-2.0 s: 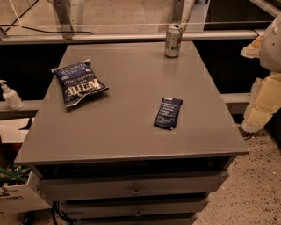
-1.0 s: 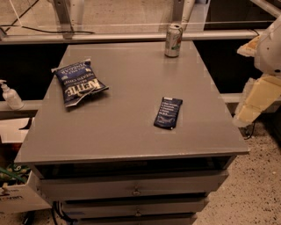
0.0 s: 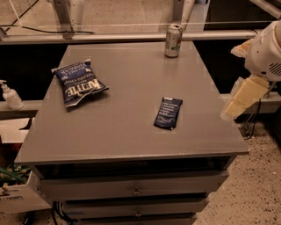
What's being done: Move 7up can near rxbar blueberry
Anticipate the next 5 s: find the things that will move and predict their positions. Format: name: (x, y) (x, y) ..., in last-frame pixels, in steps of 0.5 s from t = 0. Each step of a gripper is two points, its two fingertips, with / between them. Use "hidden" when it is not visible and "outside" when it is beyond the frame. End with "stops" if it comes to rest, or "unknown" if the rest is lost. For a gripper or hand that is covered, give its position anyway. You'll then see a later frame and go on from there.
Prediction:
robot gripper: (225, 116)/(232, 51) (211, 108)/(228, 53) (198, 95)/(223, 51) (182, 85)/(215, 49) (174, 79)/(209, 47) (170, 75)/(205, 45) (163, 69)/(198, 42) (161, 65)/(196, 42) (158, 59)/(194, 42) (156, 54)/(192, 39) (154, 48)/(190, 36)

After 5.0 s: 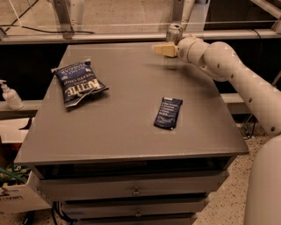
silver 7up can: (173, 40) (174, 40) (174, 40) (175, 41) (176, 41) (179, 48) (183, 54) (187, 65) (186, 76) (186, 76) (185, 79)
robot gripper: (154, 48)/(190, 36) (158, 46)/(186, 37) (162, 44)/(182, 38) (166, 43)/(180, 38) (167, 44)/(182, 39) (170, 52)/(184, 45) (173, 59)/(185, 50) (177, 71)/(188, 60) (176, 81)/(187, 70) (176, 82)/(187, 71) (175, 84)/(186, 73)

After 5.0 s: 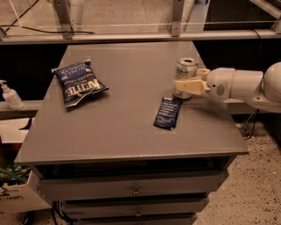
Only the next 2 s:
robot gripper: (175, 84)/(186, 73) (175, 84)/(186, 73) (176, 89)/(186, 73) (177, 95)/(187, 73) (179, 102)/(188, 73)

